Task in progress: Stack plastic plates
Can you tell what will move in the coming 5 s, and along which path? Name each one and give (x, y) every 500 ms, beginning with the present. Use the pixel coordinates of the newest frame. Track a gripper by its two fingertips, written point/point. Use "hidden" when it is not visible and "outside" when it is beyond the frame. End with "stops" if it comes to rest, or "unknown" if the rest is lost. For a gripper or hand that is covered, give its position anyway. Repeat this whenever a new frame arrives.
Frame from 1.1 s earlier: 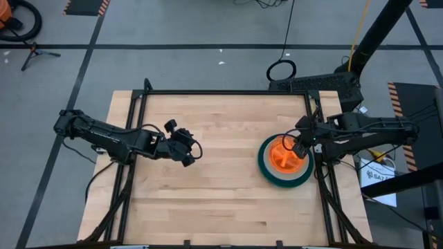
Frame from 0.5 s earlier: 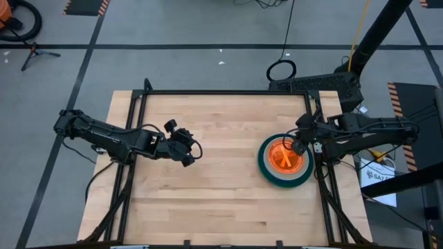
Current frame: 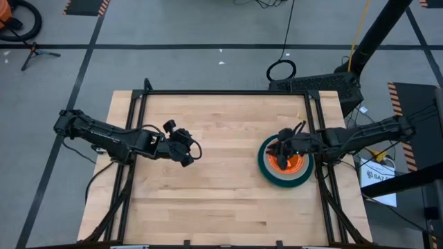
green plate: (286, 160) (286, 160) (281, 151) (273, 137) (272, 134) stops
gray plate: (286, 158) (286, 158) (282, 151) (275, 138) stops
orange divided plate: (286, 156) (286, 156) (282, 150) (276, 139) stops
robot's left gripper: (192, 135)/(194, 141) (192, 135)/(195, 140) (192, 135)/(195, 140) (192, 134)/(194, 139) (191, 145)/(193, 151) (176, 139)/(177, 145) (164, 131)/(164, 137) (168, 136)/(169, 141) stops
robot's right gripper: (266, 151)/(268, 147) (280, 190)/(281, 188) (299, 185)/(299, 185) (268, 165)/(268, 165) (245, 155)/(245, 155) (266, 149)/(266, 149) (276, 147)/(276, 147) (280, 148)/(280, 148) (278, 152)/(278, 152) stops

